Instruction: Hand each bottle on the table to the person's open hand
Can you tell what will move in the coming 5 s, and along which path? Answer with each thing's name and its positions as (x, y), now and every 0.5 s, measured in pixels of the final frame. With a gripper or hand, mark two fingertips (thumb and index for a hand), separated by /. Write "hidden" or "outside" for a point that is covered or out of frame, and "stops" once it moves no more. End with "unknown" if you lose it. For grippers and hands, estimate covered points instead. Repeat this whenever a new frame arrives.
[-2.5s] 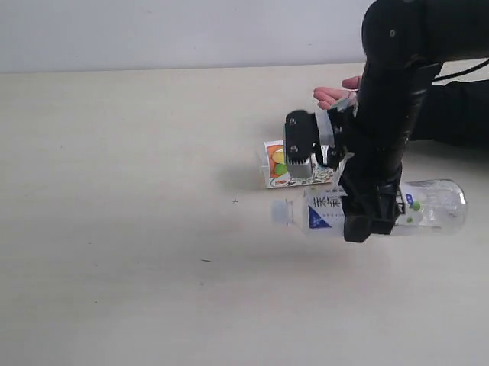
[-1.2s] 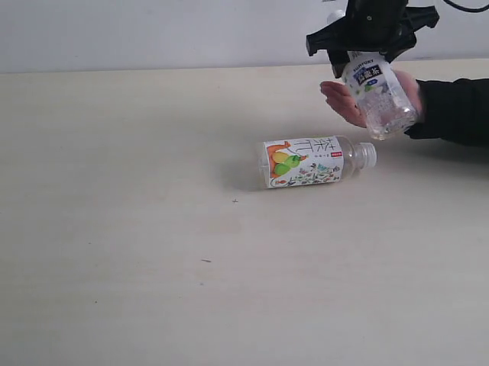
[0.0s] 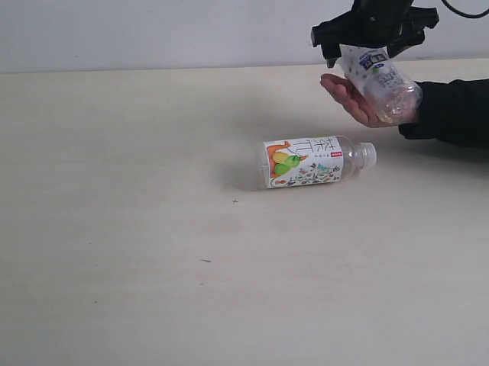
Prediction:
person's hand: (355, 67)/(322, 76) outside outside outside (394, 6)/(384, 29) (351, 56)/(326, 70) (341, 69)/(312, 80) stops
robot's right gripper: (329, 65)/(386, 57) (325, 61)/(386, 50) outside (313, 36)/(347, 18) (309, 79)/(315, 43) (303, 58)/(303, 57) (315, 79)/(315, 79) (301, 132)/(303, 102) (296, 159)/(293, 120) (290, 172)/(288, 134) (290, 183)/(294, 157)

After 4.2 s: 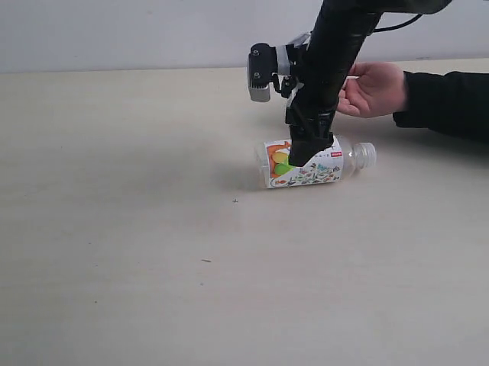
clear bottle with colourful fruit label: (314, 162) (316, 157) (317, 140) (334, 84) (376, 62) (367, 78) (363, 80) (364, 79) (365, 78) (371, 79) (386, 76)
person's hand: (342, 70)/(316, 82) (342, 71)/(315, 82) (341, 71)/(314, 83) (340, 73)/(313, 87) (343, 72)/(314, 89) (344, 68)/(316, 83) (346, 67)/(317, 81) (347, 67)/(318, 80) (349, 66)/(320, 79) (359, 67)/(327, 82) (384, 66)/(348, 82)
robot's right gripper: (294, 164)/(291, 126) (290, 185)/(288, 149) (284, 160)/(299, 136) (293, 73)/(326, 57) (338, 55)/(377, 41) (331, 76)/(369, 68) (333, 69)/(371, 61) (333, 68)/(371, 61) (325, 70)/(379, 59) (325, 64)/(383, 50) (345, 1)/outside

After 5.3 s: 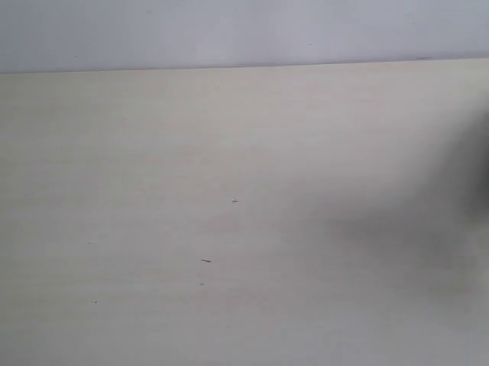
robot's right gripper: outside outside outside outside (422, 18)/(423, 18) outside outside outside outside outside outside

